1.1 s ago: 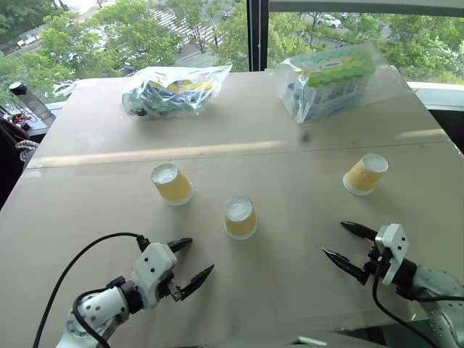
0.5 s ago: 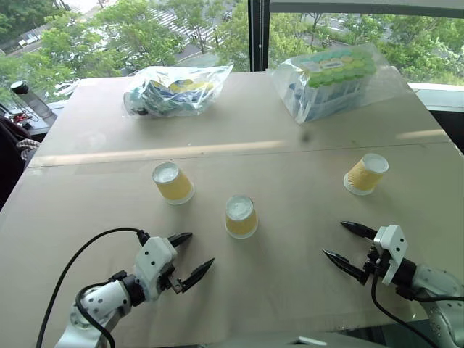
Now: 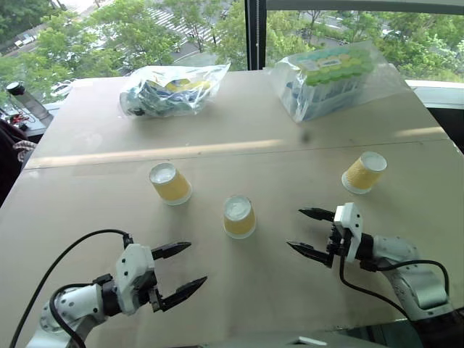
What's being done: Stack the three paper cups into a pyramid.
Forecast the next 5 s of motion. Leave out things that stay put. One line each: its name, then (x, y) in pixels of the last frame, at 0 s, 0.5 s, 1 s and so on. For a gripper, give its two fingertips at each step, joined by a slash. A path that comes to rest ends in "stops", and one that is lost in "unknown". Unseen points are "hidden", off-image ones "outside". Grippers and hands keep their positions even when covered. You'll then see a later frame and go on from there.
yellow paper cup: (239, 217) (240, 213) (249, 186) (260, 170) (260, 169) (264, 167) (264, 167) (264, 167) (265, 167) (262, 167) (254, 167)
yellow paper cup: (364, 173) (362, 172) (360, 171) (355, 169) (355, 168) (357, 168) (357, 168) (358, 168) (335, 167) (292, 168) (285, 167)
yellow paper cup: (170, 184) (168, 186) (167, 186) (161, 189) (160, 188) (164, 185) stops
left gripper: (191, 244)/(207, 276) (173, 228)/(184, 270) (180, 217)/(195, 252) (199, 193)/(222, 216) (214, 191)/(236, 216) (249, 179)/(268, 212) (261, 171)/(278, 205) (260, 165)/(277, 199) (245, 171)/(265, 200) (226, 181)/(249, 204) (225, 180)/(249, 203)
right gripper: (298, 210)/(286, 242) (247, 188)/(238, 222) (253, 168)/(243, 189) (265, 154)/(253, 170) (285, 148)/(264, 171) (352, 138)/(323, 161) (382, 149)/(350, 156) (376, 152)/(350, 157) (347, 151)/(327, 158) (301, 151)/(284, 161) (294, 149)/(273, 162)

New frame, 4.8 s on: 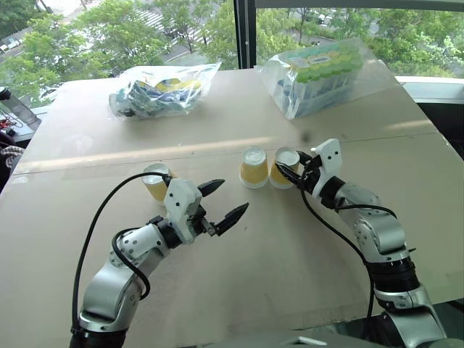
yellow paper cup: (284, 168) (285, 166) (287, 166) (293, 167) (294, 167) (294, 167) (291, 166) stops
yellow paper cup: (164, 185) (164, 185) (166, 184) (174, 180) (176, 178) (187, 169) (237, 127) (273, 125) (282, 136) (279, 136) (276, 138)
left gripper: (225, 180)/(249, 203) (223, 181)/(248, 204) (202, 183)/(232, 201) (149, 175)/(187, 179) (155, 171)/(189, 173) (171, 161)/(195, 161) (227, 110)/(245, 124) (269, 105)/(281, 125) (281, 117)/(290, 136) (271, 117)/(281, 139) (250, 119)/(263, 149)
right gripper: (291, 151)/(275, 162) (300, 155)/(277, 171) (319, 182)/(301, 209) (326, 181)/(313, 222) (327, 180)/(315, 220) (334, 179)/(320, 217) (366, 174)/(345, 208) (386, 173)/(358, 204) (390, 168)/(360, 199) (387, 174)/(359, 205) (382, 197)/(359, 227)

